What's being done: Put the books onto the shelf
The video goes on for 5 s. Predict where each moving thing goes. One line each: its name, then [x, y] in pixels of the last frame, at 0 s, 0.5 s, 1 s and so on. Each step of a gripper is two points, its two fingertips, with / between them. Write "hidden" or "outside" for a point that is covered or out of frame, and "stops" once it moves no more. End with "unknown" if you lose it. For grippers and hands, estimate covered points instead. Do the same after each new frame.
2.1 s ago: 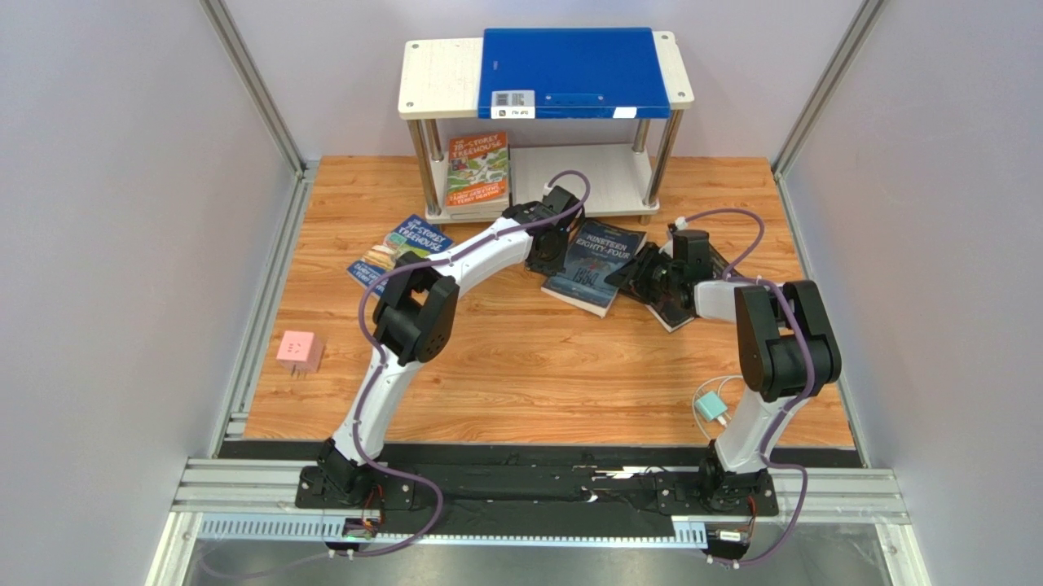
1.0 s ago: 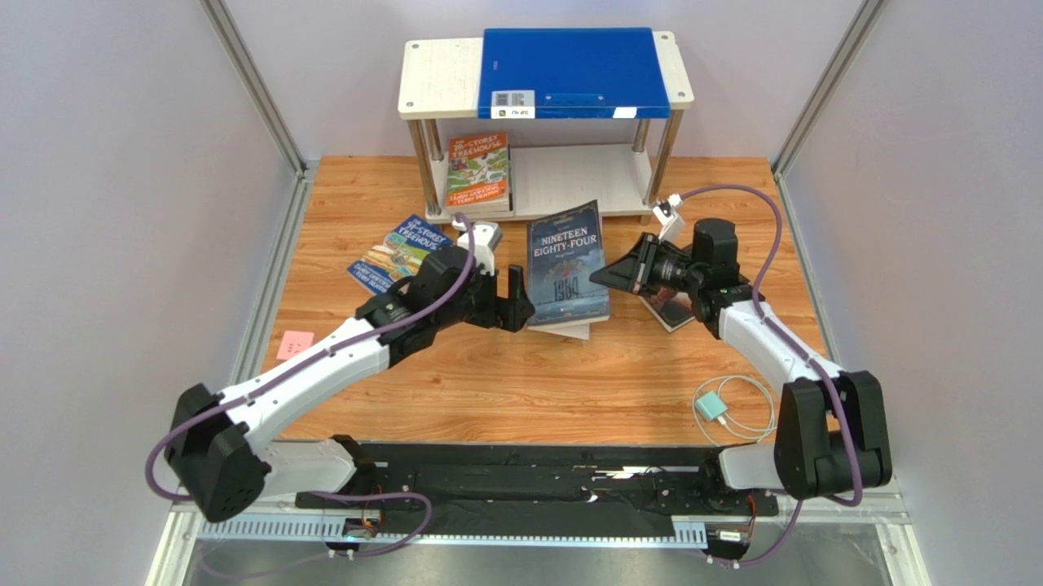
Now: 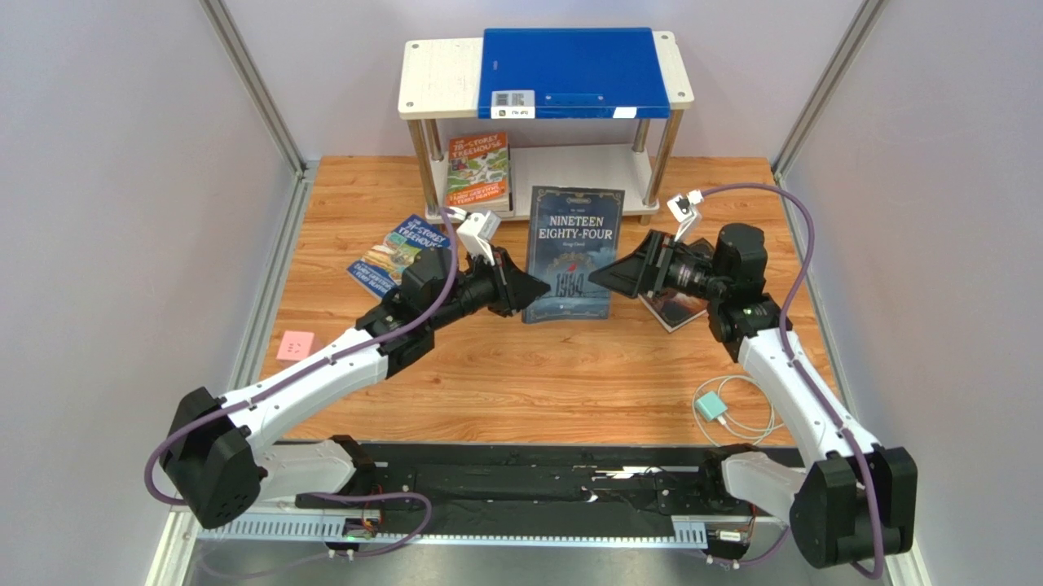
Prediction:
dark blue Nineteen Eighty-Four book: [572, 254] [575, 256] [591, 240] [603, 225] [606, 213] [604, 205] [600, 212] [589, 224] [556, 220] [513, 194] [484, 165]
robot's left gripper: [544, 282]/[546, 282] [547, 284]/[550, 285] [566, 269]/[568, 270] [570, 252]/[573, 253] [575, 244]/[578, 245] [571, 234]/[573, 235] [576, 241]/[579, 242] [564, 255]/[569, 255] [428, 231]/[474, 226] [406, 252]/[455, 249] [407, 263]/[456, 262]
robot's right gripper: [590, 276]/[606, 275] [591, 290]/[610, 290] [592, 289]/[601, 288] [599, 285]/[603, 281] [595, 288]/[598, 286] [606, 272]/[602, 272] [606, 269]/[605, 271] [601, 274]/[601, 275] [566, 258]/[567, 259] [529, 214]/[530, 216] [491, 182]/[492, 183]

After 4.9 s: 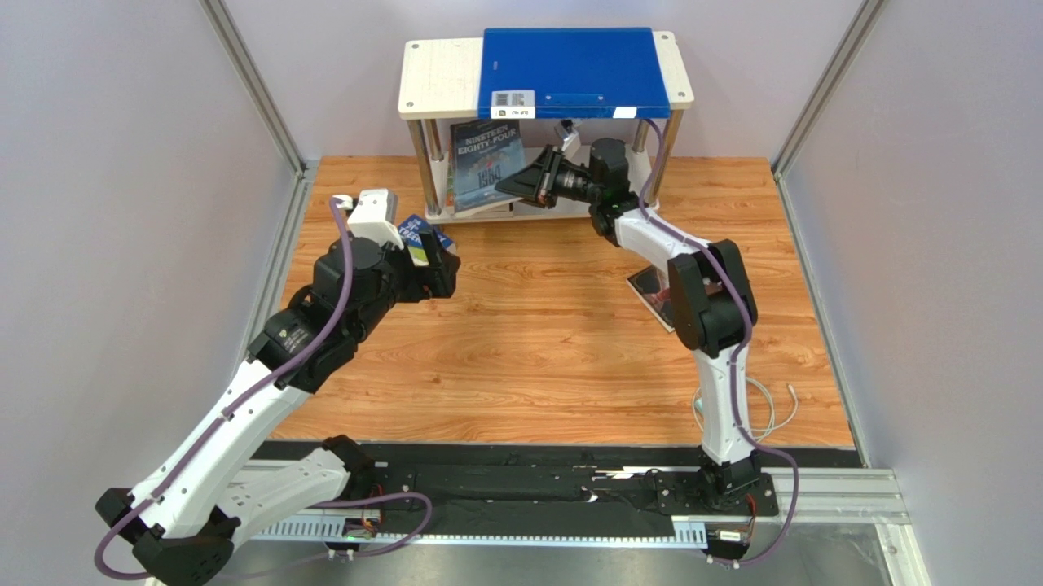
brown Three Days to See book: [688, 283] [688, 283] [688, 283] [688, 283] [688, 283] [688, 283] [688, 283] [688, 283] [687, 283] [671, 282] [635, 291]
robot's left gripper: [408, 259]/[457, 257] [403, 267]/[452, 267] [405, 271]/[454, 273] [407, 276]/[454, 279] [410, 282]/[456, 286] [413, 286]/[459, 289] [500, 295]/[500, 295] [596, 280]/[596, 280] [622, 264]/[622, 264] [629, 277]/[629, 277] [590, 308]/[590, 308]
robot's right gripper: [500, 186]/[501, 188] [484, 186]/[486, 188] [484, 180]/[487, 183] [491, 177]/[511, 195] [485, 189]/[512, 201] [494, 218]/[524, 227] [575, 220]/[614, 232] [686, 284]/[714, 317] [688, 293]/[710, 329] [684, 269]/[702, 300] [629, 278]/[652, 293]

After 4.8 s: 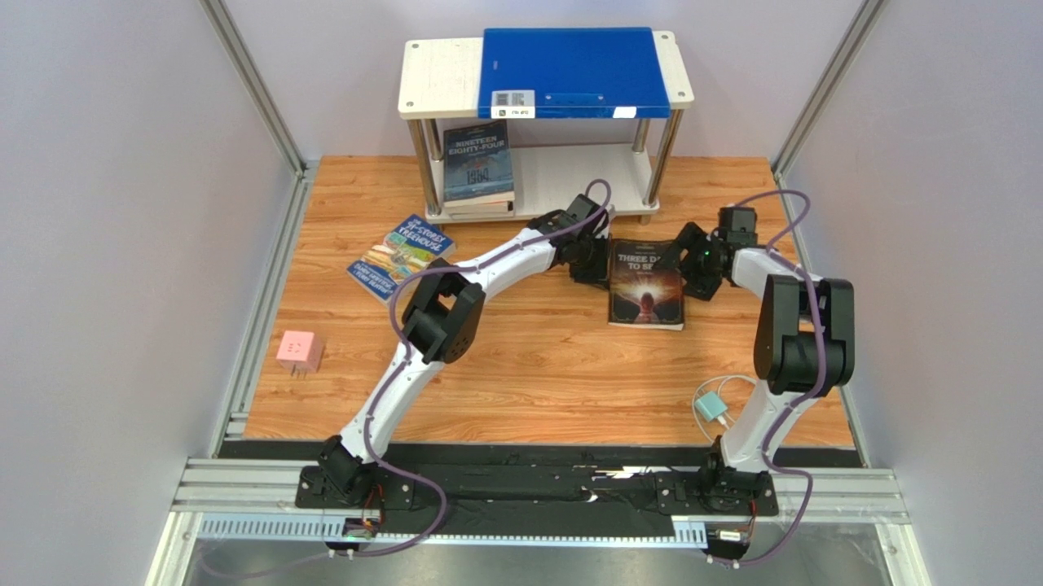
brown Three Days to See book: [647, 283] [617, 304] [600, 295] [576, 270] [543, 281] [530, 270] [531, 259] [533, 246] [526, 224] [517, 187] [486, 169]
robot's left gripper: [611, 290]/[611, 290] [577, 321]/[577, 321] [520, 321]/[551, 327] [507, 298]/[542, 305] [538, 287]/[538, 287] [516, 274]/[517, 275] [530, 265]/[530, 265] [534, 254]/[534, 254] [442, 237]/[471, 232] [391, 240]/[426, 236] [396, 256]/[430, 253]
robot's right gripper: [652, 268]/[677, 289] [629, 300]/[631, 302] [614, 289]/[614, 289] [595, 257]/[596, 257] [561, 273]/[561, 273] [559, 282]/[578, 288] [557, 291]/[571, 293] [558, 293]/[558, 293] [550, 270]/[550, 270] [529, 219]/[530, 219] [496, 192]/[496, 193]

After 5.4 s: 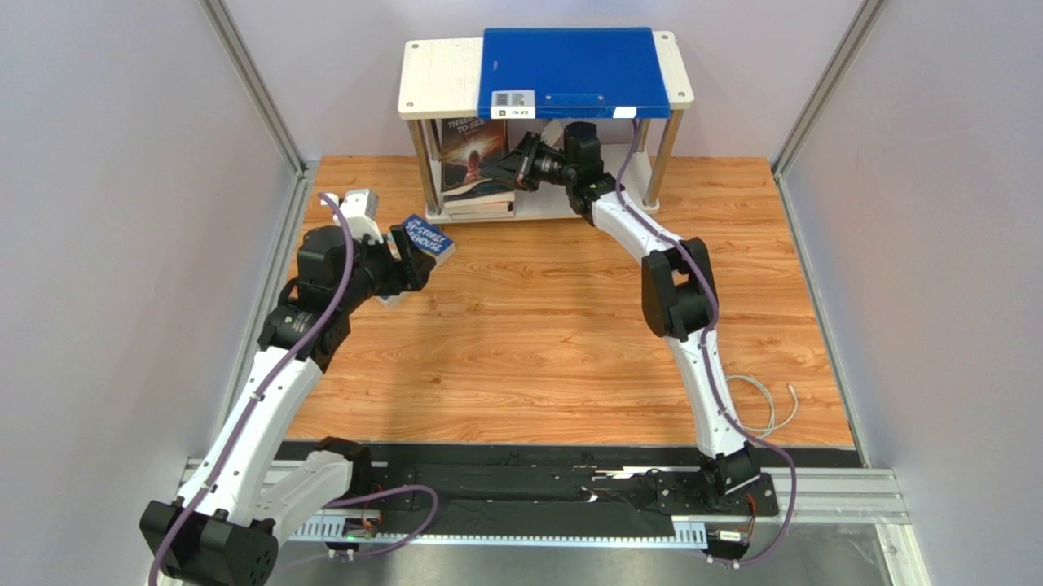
blue 91-Storey Treehouse book: [401, 259] [401, 259] [401, 259] [401, 259] [401, 259] [401, 259] [413, 266] [455, 294] [469, 307] stops
robot's left gripper: [400, 261]/[433, 259] [401, 263]/[433, 261] [394, 266]/[427, 262] [375, 252]/[375, 252] [365, 251]/[365, 251] [367, 247]/[367, 247] [382, 252]/[382, 252] [436, 300]/[436, 300] stops
robot's right gripper: [486, 173]/[487, 174] [485, 181]/[490, 185] [488, 193]/[508, 207] [481, 262]/[510, 271] [463, 295]/[494, 303] [465, 294]/[496, 302] [469, 296]/[501, 304] [473, 294]/[501, 301] [477, 298]/[498, 303] [476, 302]/[494, 308] [489, 311]/[490, 311]

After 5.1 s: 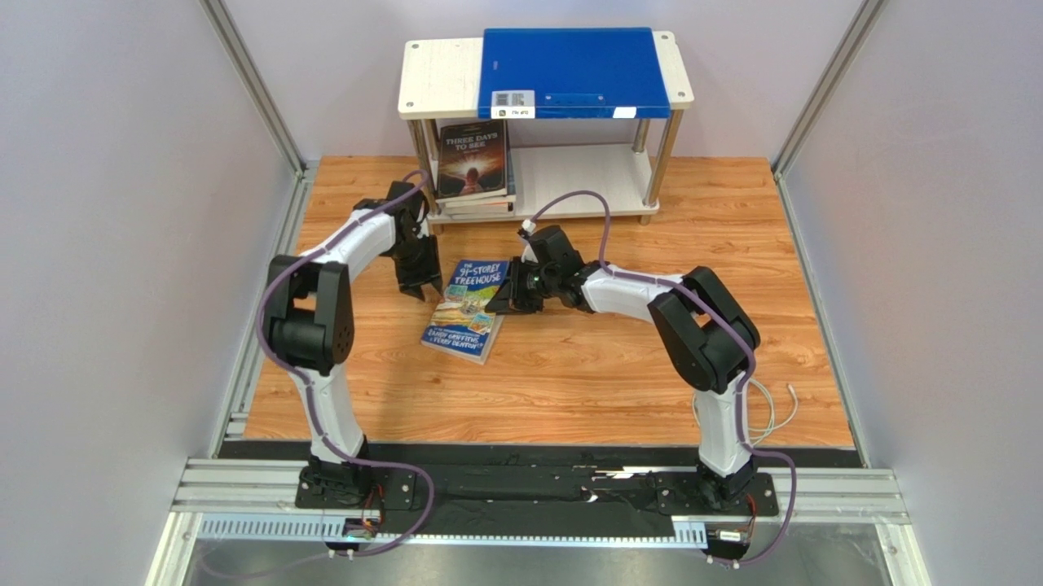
blue 91-Storey Treehouse book: [468, 308] [487, 283] [481, 275] [482, 268] [485, 256] [485, 246] [481, 232] [479, 201] [471, 166] [474, 153] [475, 152]
robot's left gripper: [426, 298]/[443, 294] [441, 268]/[465, 266] [465, 262]/[480, 266] [475, 259]/[479, 260] [477, 235]/[480, 235] [479, 231]/[481, 230] [427, 227]/[443, 223] [358, 252]/[386, 247] [369, 296]/[396, 291] stops
robot's right gripper: [490, 311]/[491, 311] [511, 285]/[512, 285] [507, 280]/[508, 280] [509, 284]/[531, 277] [515, 308]/[532, 308] [497, 300]/[503, 301] [494, 295]/[496, 295] [489, 242]/[492, 243] [484, 200]/[487, 202] [484, 184]/[487, 187] [483, 180]/[486, 183]

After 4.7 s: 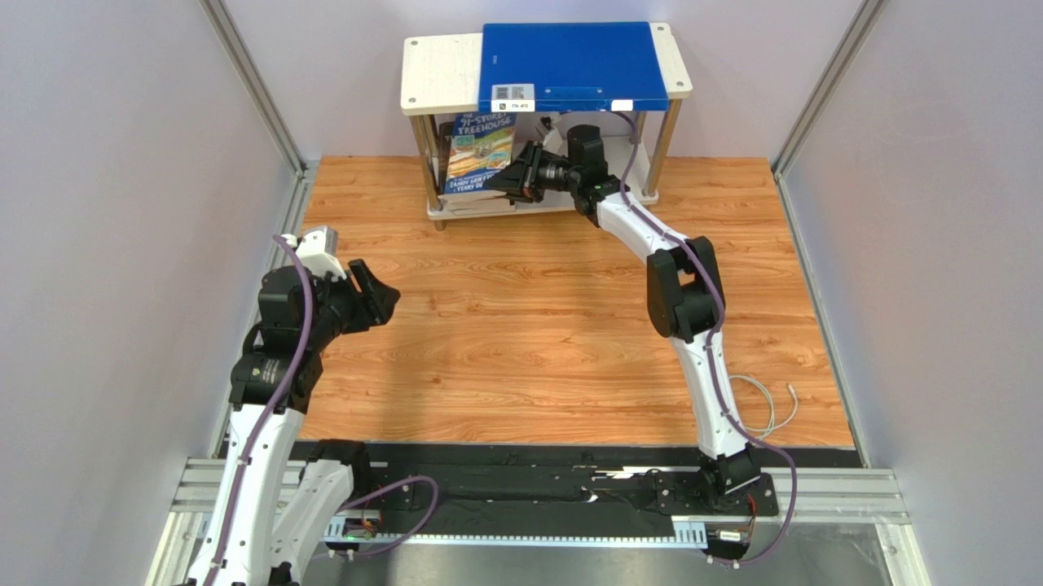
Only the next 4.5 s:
robot's left gripper: [371, 296]/[397, 291] [372, 296]/[398, 291] [377, 299]/[402, 294] [379, 299]/[403, 295] [379, 298]/[403, 294] [379, 298]/[403, 294] [381, 299]/[404, 295] [381, 299]/[405, 295] [375, 301]/[413, 294] [381, 309]/[422, 300]
robot's right gripper: [488, 187]/[490, 189] [483, 184]/[486, 187] [482, 180]/[491, 192] [495, 207]/[497, 209] [482, 186]/[482, 186] [482, 193]/[482, 193] [483, 193]/[483, 193] [491, 187]/[491, 187] [509, 214]/[511, 215] [587, 273]/[630, 273]

